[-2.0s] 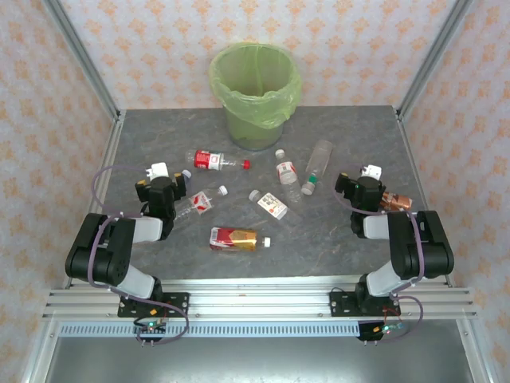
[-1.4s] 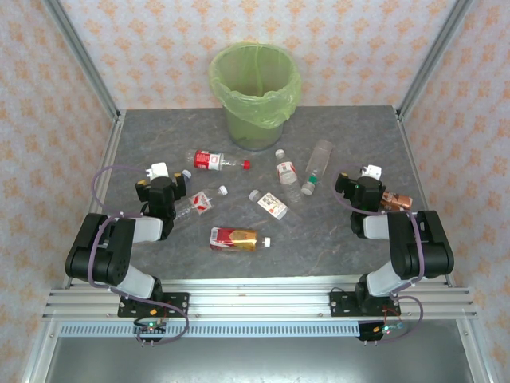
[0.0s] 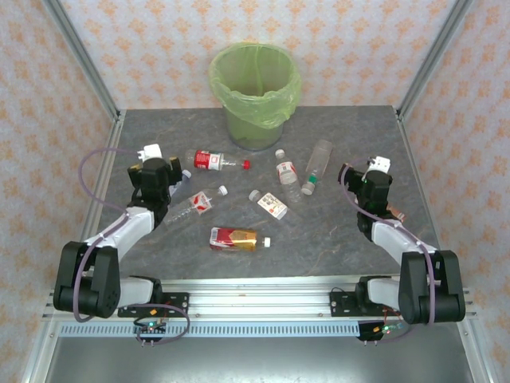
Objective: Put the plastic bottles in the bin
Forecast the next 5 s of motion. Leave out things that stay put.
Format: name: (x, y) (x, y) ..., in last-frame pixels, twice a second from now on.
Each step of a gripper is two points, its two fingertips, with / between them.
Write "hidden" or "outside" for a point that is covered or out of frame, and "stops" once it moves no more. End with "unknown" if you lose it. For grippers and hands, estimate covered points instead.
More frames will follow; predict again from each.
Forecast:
clear bottle with blue label: (172, 191) (172, 191) (172, 191) (171, 187) (168, 176) (165, 166) (182, 138) (213, 97) (245, 57) (255, 65) (257, 78)
robot's left gripper: (140, 167)/(169, 160) (147, 170)/(176, 166) (159, 186)/(186, 186) (164, 192)/(183, 193) (156, 187)/(171, 188) (148, 171)/(163, 168) (167, 128)/(182, 123) (195, 71)/(210, 66) (234, 45)/(247, 42) (250, 67)/(263, 66) (250, 84)/(264, 83)
robot's right gripper: (350, 166)/(377, 173) (351, 165)/(377, 174) (353, 165)/(379, 176) (353, 168)/(379, 179) (355, 167)/(381, 178) (355, 170)/(381, 181) (354, 174)/(380, 187) stops

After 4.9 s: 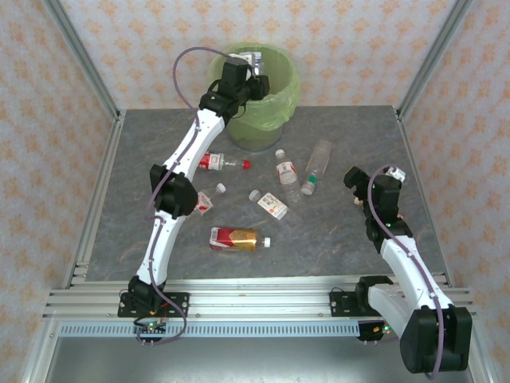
brown coffee bottle: (379, 213) (379, 213) (379, 213) (378, 214) (380, 213) (378, 214) (372, 220) (365, 225) (349, 228) (344, 228) (338, 217)
robot's left gripper: (250, 82)/(263, 81) (248, 86)/(265, 85) (245, 82)/(268, 79) (227, 70)/(256, 67) (185, 124)/(215, 118) (166, 138)/(196, 128) (164, 141)/(194, 130) (156, 151)/(186, 139) (139, 171)/(169, 156) (140, 179)/(170, 165) (149, 182)/(177, 167)
robot's right gripper: (356, 171)/(379, 187) (355, 171)/(378, 187) (355, 176)/(378, 193) (371, 178)/(391, 200) (369, 182)/(396, 194) (362, 193)/(388, 204) (348, 199)/(375, 209) (344, 208)/(366, 215) (344, 209)/(354, 212) (346, 209)/(354, 211) (349, 190)/(355, 194)

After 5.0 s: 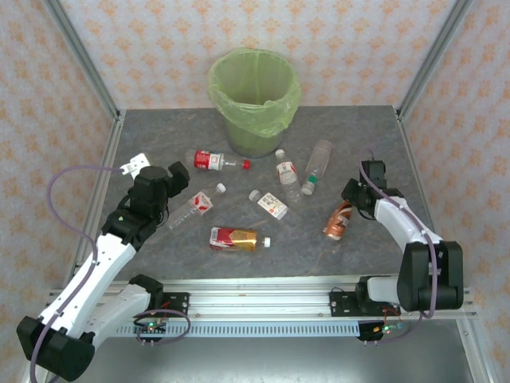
brown coffee bottle: (339, 219) (331, 185) (318, 144) (302, 117) (287, 90) (275, 80) (270, 94) (265, 108) (263, 114) stops
robot's left gripper: (148, 182)/(176, 166) (155, 176)/(180, 159) (154, 175)/(177, 155) (157, 172)/(179, 151) (171, 168)/(194, 150) (170, 167)/(193, 150) (168, 167)/(192, 150) (170, 171)/(194, 156) (165, 176)/(190, 160) (164, 178)/(191, 165) (170, 183)/(199, 178)
robot's right gripper: (349, 192)/(355, 196) (344, 156)/(350, 159) (340, 112)/(345, 116) (341, 59)/(344, 63) (300, 24)/(306, 27) (274, 53)/(281, 53) (267, 74)/(274, 73) (259, 76)/(274, 73) (256, 77)/(278, 71) (261, 76)/(286, 65) (267, 79)/(293, 66)

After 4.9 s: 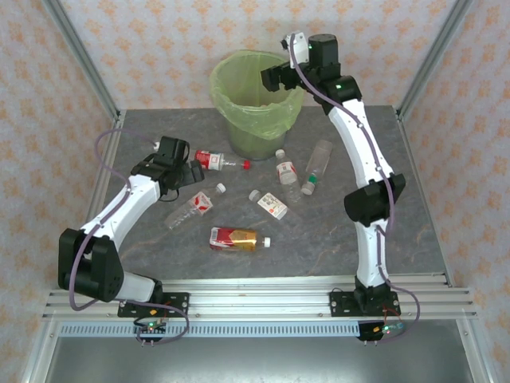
tall clear bottle with red and white label: (194, 207) (194, 207) (194, 207) (194, 207) (196, 203) (197, 199) (199, 190) (202, 156) (206, 123) (221, 91) (241, 63)
robot's left gripper: (167, 180)/(195, 172) (177, 195)/(206, 197) (182, 202)/(210, 207) (186, 204)/(213, 208) (190, 206)/(213, 207) (191, 201)/(208, 202) (193, 191)/(210, 191) (196, 163)/(212, 161) (197, 123)/(214, 118) (212, 86)/(228, 81) (233, 61)/(249, 57)
robot's right gripper: (264, 73)/(290, 61) (280, 94)/(309, 82) (298, 112)/(328, 107) (306, 121)/(336, 121) (307, 123)/(336, 123) (307, 122)/(337, 123) (308, 126)/(338, 127) (312, 139)/(342, 140) (315, 153)/(342, 158) (317, 150)/(343, 157) (321, 147)/(348, 155)

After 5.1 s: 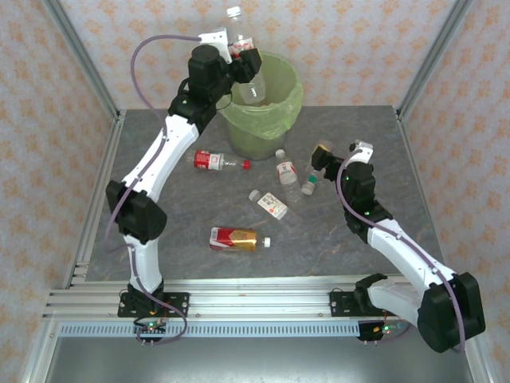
tall clear bottle with red and white label: (245, 57) (258, 67) (266, 84) (261, 111) hidden hidden hidden hidden (259, 117) stops
robot's left gripper: (238, 54)/(254, 51) (252, 63)/(269, 63) (256, 72)/(274, 72) (252, 71)/(275, 71) (254, 74)/(278, 72) (253, 67)/(278, 65) (242, 88)/(268, 88) (221, 103)/(249, 99) (191, 122)/(215, 108) (187, 124)/(210, 108) (189, 128)/(212, 112)
robot's right gripper: (322, 147)/(349, 155) (325, 148)/(351, 157) (325, 148)/(351, 157) (324, 150)/(351, 159) (320, 156)/(346, 164) (310, 165)/(336, 169) (303, 178)/(329, 179) (286, 201)/(309, 196) (262, 211)/(284, 201) (262, 209)/(284, 199) (261, 215)/(282, 205)

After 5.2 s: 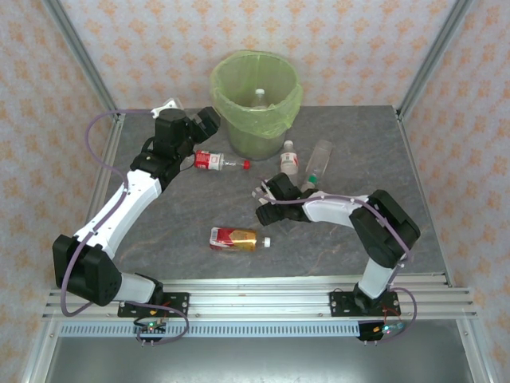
square clear bottle with white label: (275, 209) (276, 206) (277, 203) (278, 194) (279, 181) (277, 152) (278, 120) (283, 88) (273, 68) (261, 53) (264, 65)
robot's left gripper: (188, 129)/(211, 114) (187, 131)/(210, 115) (187, 132)/(210, 116) (186, 132)/(210, 116) (185, 133)/(208, 117) (184, 135)/(207, 118) (177, 140)/(201, 123) (163, 148)/(189, 131) (156, 154)/(183, 137) (155, 153)/(183, 138) (158, 156)/(186, 140)
robot's right gripper: (263, 214)/(281, 204) (267, 211)/(283, 203) (268, 208)/(283, 201) (267, 197)/(283, 188) (268, 182)/(285, 174) (259, 150)/(278, 144) (262, 124)/(282, 121) (270, 88)/(291, 86) (257, 70)/(277, 65) (247, 54)/(267, 49) (252, 65)/(270, 60)

